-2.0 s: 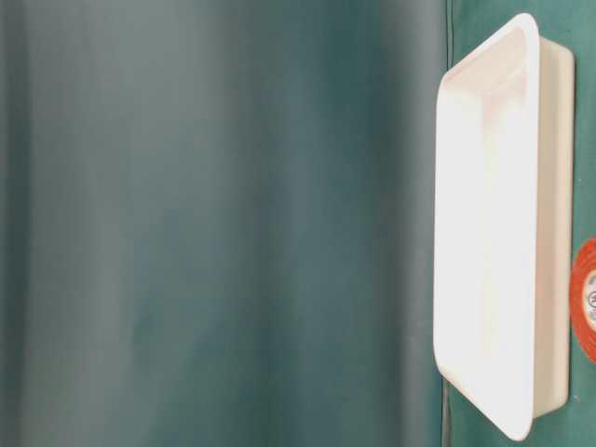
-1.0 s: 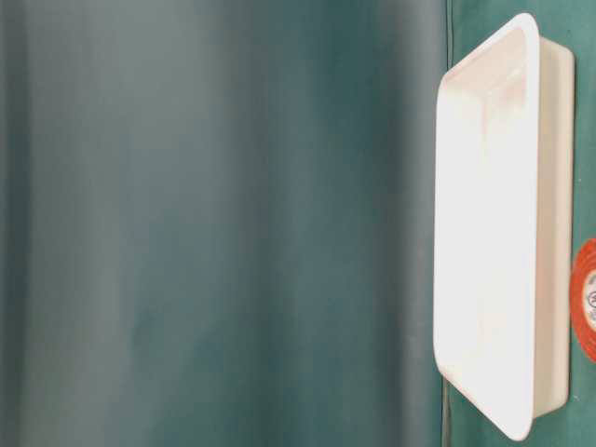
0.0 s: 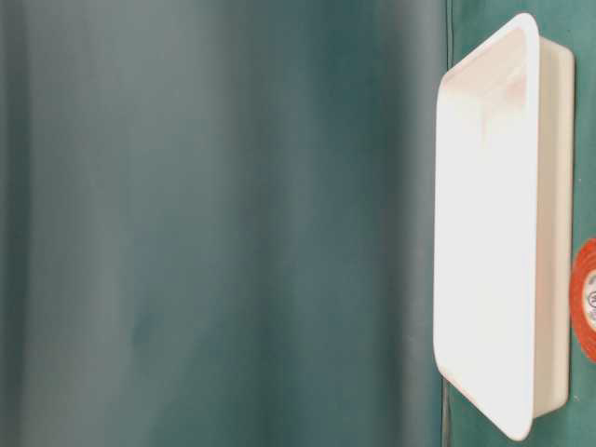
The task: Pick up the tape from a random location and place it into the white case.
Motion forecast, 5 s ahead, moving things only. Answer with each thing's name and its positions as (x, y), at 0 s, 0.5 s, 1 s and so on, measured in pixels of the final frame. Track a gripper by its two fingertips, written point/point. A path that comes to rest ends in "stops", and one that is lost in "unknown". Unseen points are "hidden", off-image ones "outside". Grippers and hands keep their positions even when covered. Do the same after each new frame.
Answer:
left gripper: outside outside (153, 358)/(173, 362) (99, 178)/(151, 161) (249, 128)/(269, 127) (412, 146)/(398, 137) (455, 156)/(439, 149) (458, 156)/(441, 151) (488, 156)/(473, 154) (594, 177)/(594, 177) outside

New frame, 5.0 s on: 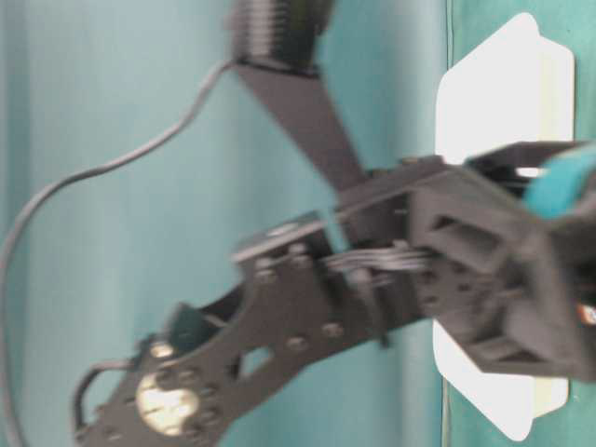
teal tape roll: hidden hidden hidden hidden hidden (592, 208) (329, 210) (185, 213) (127, 218) (108, 224) (97, 227)
left gripper: outside outside outside outside outside (594, 205)/(590, 201) (360, 206)/(341, 208) (233, 207)/(210, 213) (184, 207)/(163, 216) (165, 212)/(143, 221) (156, 215)/(133, 224)

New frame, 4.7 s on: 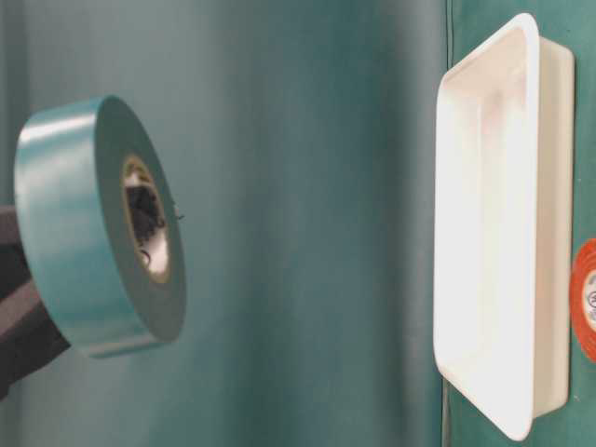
teal tape roll: (101, 226) (95, 228) (121, 214) (156, 195) (192, 212) (212, 232) (234, 231) (256, 224) (259, 223) (266, 225) (284, 228)
left gripper: (158, 214)/(136, 223) (154, 216)/(131, 225) (170, 208)/(149, 217) (191, 198)/(172, 206) (212, 216)/(198, 223) (226, 236)/(214, 243) (247, 236)/(235, 242) (268, 228)/(257, 236) (271, 228)/(260, 235) (278, 229)/(267, 236) (295, 231)/(284, 239)

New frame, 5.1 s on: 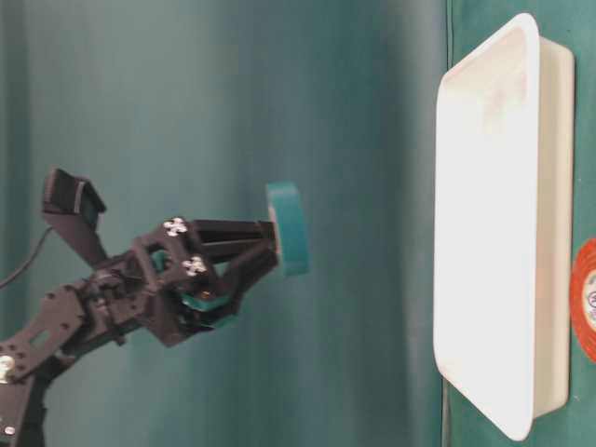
teal tape roll: (288, 229) (401, 224) (440, 225) (478, 227) (509, 229) stops
left gripper: (299, 232)/(288, 239) (409, 225)/(398, 233) (439, 227)/(424, 239) (468, 228)/(450, 246) (492, 230)/(470, 254) (452, 221)/(431, 254) (394, 208)/(378, 239) (392, 197)/(373, 220) (407, 198)/(393, 194) outside outside

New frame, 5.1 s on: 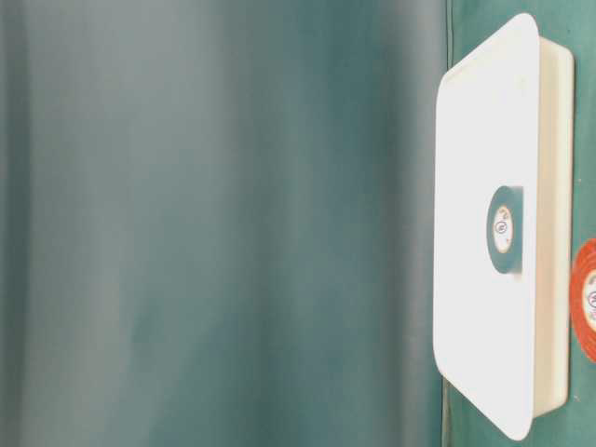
right gripper: outside outside outside outside outside outside (279, 193)/(259, 210) (327, 181)/(306, 200) (413, 156)/(379, 179) (467, 140)/(426, 167) (467, 140)/(426, 167)

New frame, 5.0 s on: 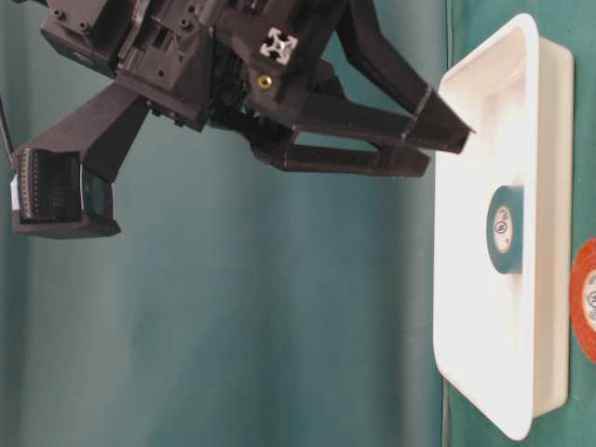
black tape roll: hidden hidden hidden hidden hidden hidden hidden (594, 191) (512, 190) (379, 183) (291, 163)
right gripper: (467, 140)/(426, 167) (467, 140)/(426, 167) (548, 135)/(517, 163) (594, 144)/(591, 168) outside outside outside outside outside (403, 178)/(386, 185) (308, 158)/(293, 166)

